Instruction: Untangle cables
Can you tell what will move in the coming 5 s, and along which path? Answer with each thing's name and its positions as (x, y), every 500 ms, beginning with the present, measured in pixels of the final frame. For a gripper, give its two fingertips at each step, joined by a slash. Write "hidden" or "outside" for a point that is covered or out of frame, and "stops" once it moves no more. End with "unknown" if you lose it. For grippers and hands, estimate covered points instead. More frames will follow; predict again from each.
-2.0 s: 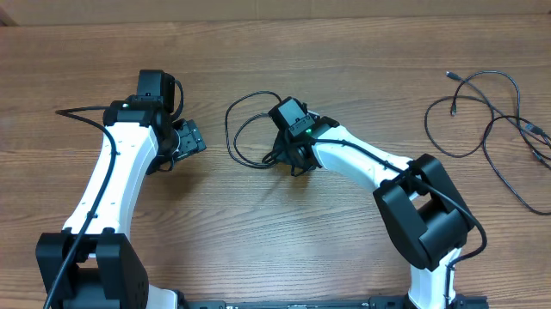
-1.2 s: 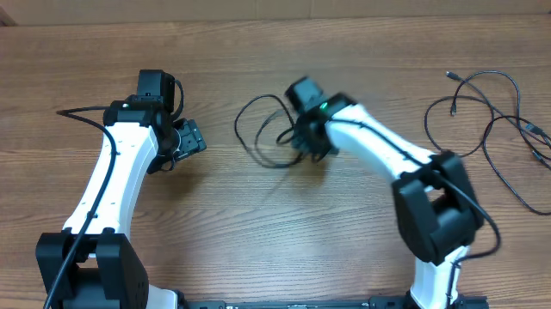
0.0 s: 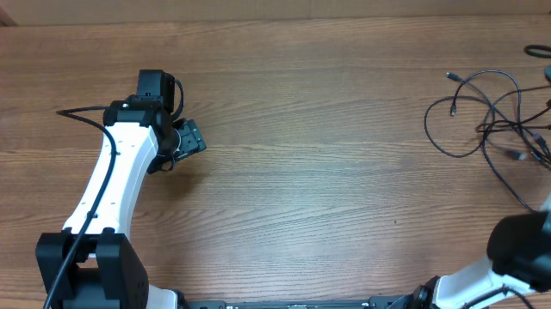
coiled black USB cable: (520, 131) (509, 138) (506, 146) (504, 153) stops
robot's left gripper: (164, 161)/(196, 147) (164, 162)/(196, 146) (169, 145)/(207, 131) (177, 166)/(218, 159) (163, 198)/(208, 190) (162, 189)/(208, 182) (153, 193)/(202, 187) stops
robot's right gripper: outside (529, 98)/outside (445, 80)/(483, 102) (364, 96)/(406, 100) (367, 115)/(411, 121) (375, 123)/(419, 128) (389, 124)/(437, 128) (383, 124)/(430, 129) (390, 119)/(439, 123) (403, 154)/(453, 154) (408, 161)/(457, 156)

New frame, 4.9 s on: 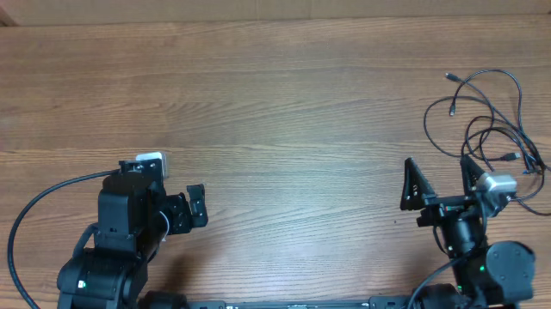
robot's left gripper: (153, 194)/(202, 188) (154, 194)/(202, 188) (154, 194)/(202, 188) (154, 194)/(202, 188) (154, 194)/(202, 188) (153, 195)/(201, 190) (159, 183)/(205, 182) (152, 173)/(199, 175) (159, 179)/(205, 183) stops
robot's right gripper: (410, 160)/(459, 156) (414, 164)/(462, 159) (401, 168)/(449, 164) (394, 174)/(440, 170) stops

